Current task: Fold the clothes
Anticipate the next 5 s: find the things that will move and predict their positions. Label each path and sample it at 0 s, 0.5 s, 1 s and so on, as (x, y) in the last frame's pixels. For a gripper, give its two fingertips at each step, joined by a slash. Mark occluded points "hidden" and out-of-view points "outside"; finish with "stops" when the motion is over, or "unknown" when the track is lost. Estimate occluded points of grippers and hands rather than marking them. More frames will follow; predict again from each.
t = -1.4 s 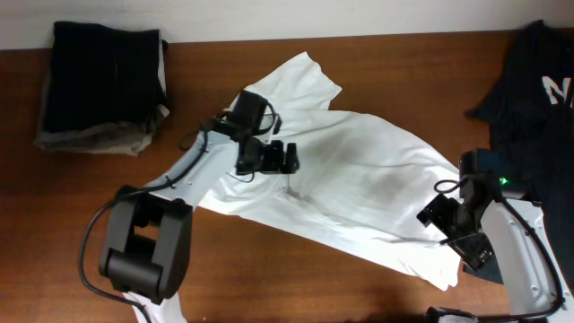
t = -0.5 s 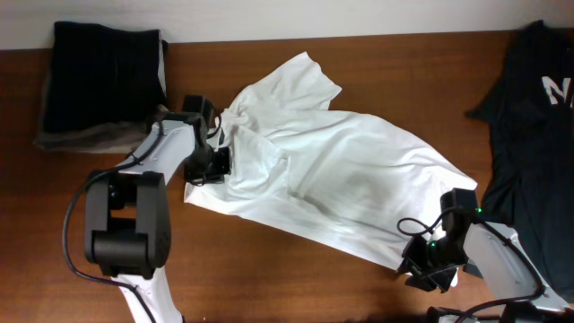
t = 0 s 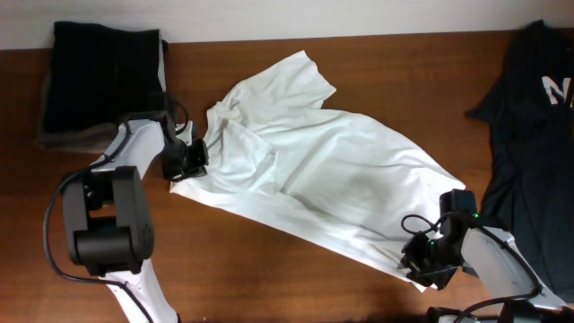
white t-shirt: (317, 170) (313, 171) (309, 171) (304, 171) (304, 171) (304, 171) (304, 171) (301, 171) (307, 178) (311, 182) (311, 182)
robot's left gripper: (205, 174)/(205, 174) (164, 178)/(164, 178) (162, 139)/(163, 139) (294, 212)/(294, 212) (298, 217)/(298, 217) (302, 206)/(302, 206) (240, 172)/(240, 172) (207, 179)/(209, 179) (182, 191)/(182, 191) (215, 81)/(257, 84) (288, 75)/(319, 90)
robot's right gripper: (400, 268)/(407, 276) (402, 272)/(405, 277) (418, 212)/(428, 220) (375, 231)/(375, 231) (359, 241)/(359, 241) (370, 243)/(374, 246) (382, 251)/(390, 256) (384, 262)/(387, 264) (394, 266)/(395, 266) (405, 147)/(449, 169) (406, 161)/(453, 177)

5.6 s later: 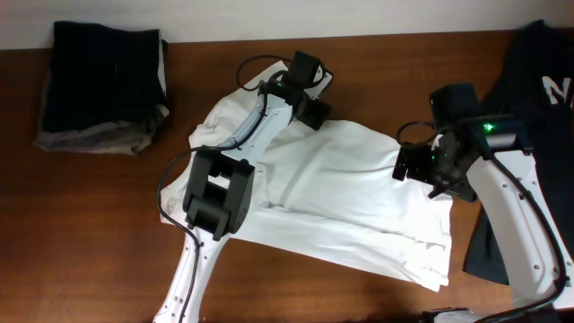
white t-shirt: (311, 182) (311, 182) (311, 182) (311, 182) (311, 182) (311, 183) (312, 185) (313, 186) (311, 193) (308, 203) (303, 211)
robot's left gripper: (295, 96)/(323, 115) (308, 103)/(308, 103) (302, 102)/(302, 102) (302, 102)/(302, 102) (302, 102)/(302, 102) (301, 102)/(302, 103) (302, 97)/(302, 97) (276, 82)/(276, 82) (245, 105)/(245, 105) (234, 120)/(234, 120) (209, 172)/(209, 172)
robot's right gripper: (402, 174)/(448, 188) (414, 158)/(462, 171) (454, 158)/(495, 178) (438, 160)/(468, 177) (435, 174)/(454, 185) (435, 171)/(456, 183) (445, 177)/(445, 177) (453, 173)/(453, 173) (466, 181)/(466, 181) (459, 205)/(459, 205) (432, 218)/(432, 218)

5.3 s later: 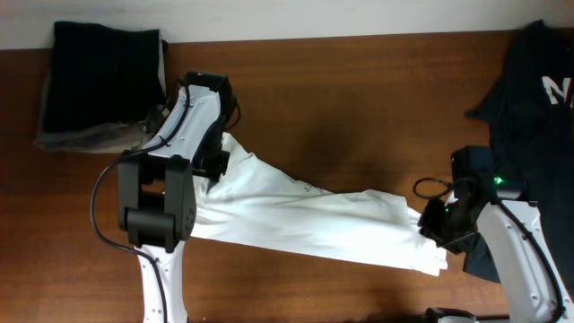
white t-shirt: (300, 216) (300, 216) (300, 216) (300, 216) (299, 216) (297, 215) (297, 215) (285, 209) (264, 198) (252, 191) (266, 185)
robot's left gripper: (188, 190)/(209, 194) (207, 146)/(249, 154) (228, 172)/(256, 180) (232, 177)/(232, 177) (179, 189)/(181, 189) (193, 181)/(195, 181) (217, 191)/(217, 191) (198, 185)/(198, 185) (168, 183)/(168, 183) (159, 172)/(159, 172) (160, 179)/(162, 178)
robot's right gripper: (421, 234)/(438, 243) (406, 221)/(445, 245) (406, 221)/(445, 244) (406, 221)/(445, 244) (406, 221)/(446, 244) (412, 223)/(429, 233) (405, 234)/(405, 234) (394, 221)/(394, 221) (433, 172)/(433, 172) (363, 206)/(363, 206) (390, 180)/(390, 180)

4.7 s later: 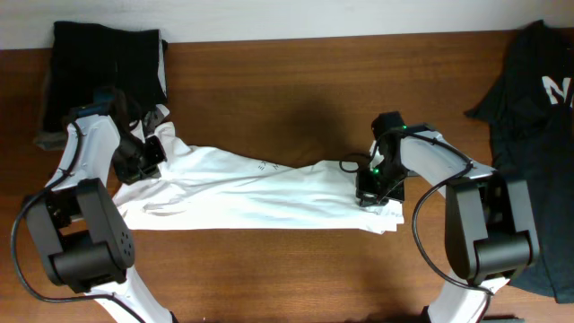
white t-shirt: (252, 191) (273, 182) (279, 179) (278, 179) (277, 180) (275, 181) (267, 182) (258, 182) stops
robot's left gripper: (160, 176)/(160, 176) (161, 177)/(161, 177) (142, 166)/(162, 157) stops
robot's right gripper: (364, 204)/(364, 204) (399, 173)/(404, 174) (427, 158)/(461, 169) (416, 170)/(443, 183) (389, 186)/(395, 188) (414, 183)/(414, 183) (356, 179)/(356, 179) (309, 176)/(309, 176) (267, 182)/(269, 181) (301, 165)/(314, 164) (276, 168)/(281, 168)

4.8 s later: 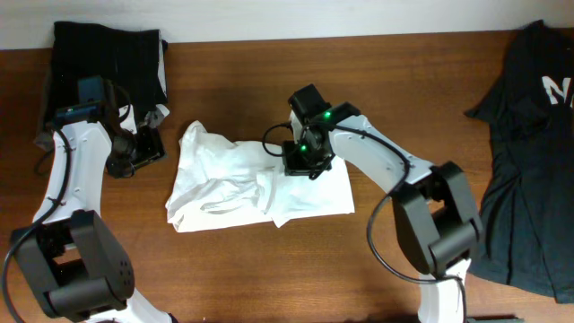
white t-shirt: (257, 182) (257, 182) (257, 182) (257, 182) (261, 182) (232, 183) (216, 173) (236, 171) (264, 177) (281, 181) (281, 181)
robot's left gripper: (138, 168)/(166, 156) (138, 168)/(166, 156) (134, 160)/(172, 143) (154, 175)/(186, 163) (186, 177)/(208, 168) (196, 184)/(196, 184) (164, 152)/(164, 152) (249, 148)/(250, 148) (271, 153)/(277, 154) (292, 149)/(301, 151) (130, 139)/(155, 123)
robot's right gripper: (285, 174)/(290, 174) (267, 157)/(273, 157) (297, 105)/(332, 104) (331, 108)/(375, 99) (355, 108)/(407, 94) (350, 132)/(399, 121) (317, 162)/(352, 157) (288, 190)/(304, 189) (298, 191)/(313, 193) (360, 144)/(375, 153) (280, 154)/(301, 150)

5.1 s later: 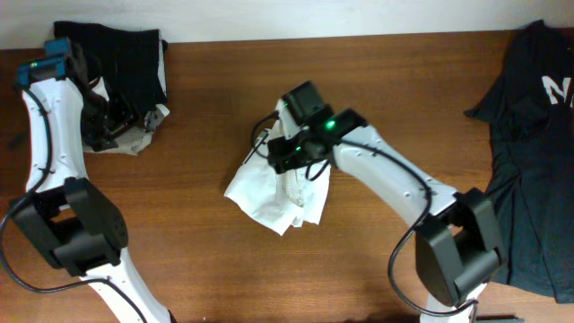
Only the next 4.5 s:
white t-shirt: (281, 181) (281, 181) (281, 181) (281, 181) (283, 181) (293, 181) (293, 181) (297, 182) (316, 185) (324, 186)
robot's left gripper: (121, 145)/(146, 128) (129, 168)/(155, 150) (129, 167)/(155, 149) (128, 166)/(155, 148) (128, 166)/(155, 148) (128, 167)/(156, 147) (136, 165)/(163, 145) (139, 163)/(166, 144) (142, 163)/(169, 145) (219, 137)/(251, 135)
robot's right gripper: (270, 162)/(292, 156) (273, 153)/(293, 146) (269, 141)/(288, 133) (275, 152)/(288, 146) (305, 145)/(305, 145) (325, 165)/(356, 160) (315, 202)/(315, 202) (316, 165)/(316, 165) (340, 195)/(340, 195) (357, 135)/(400, 136)

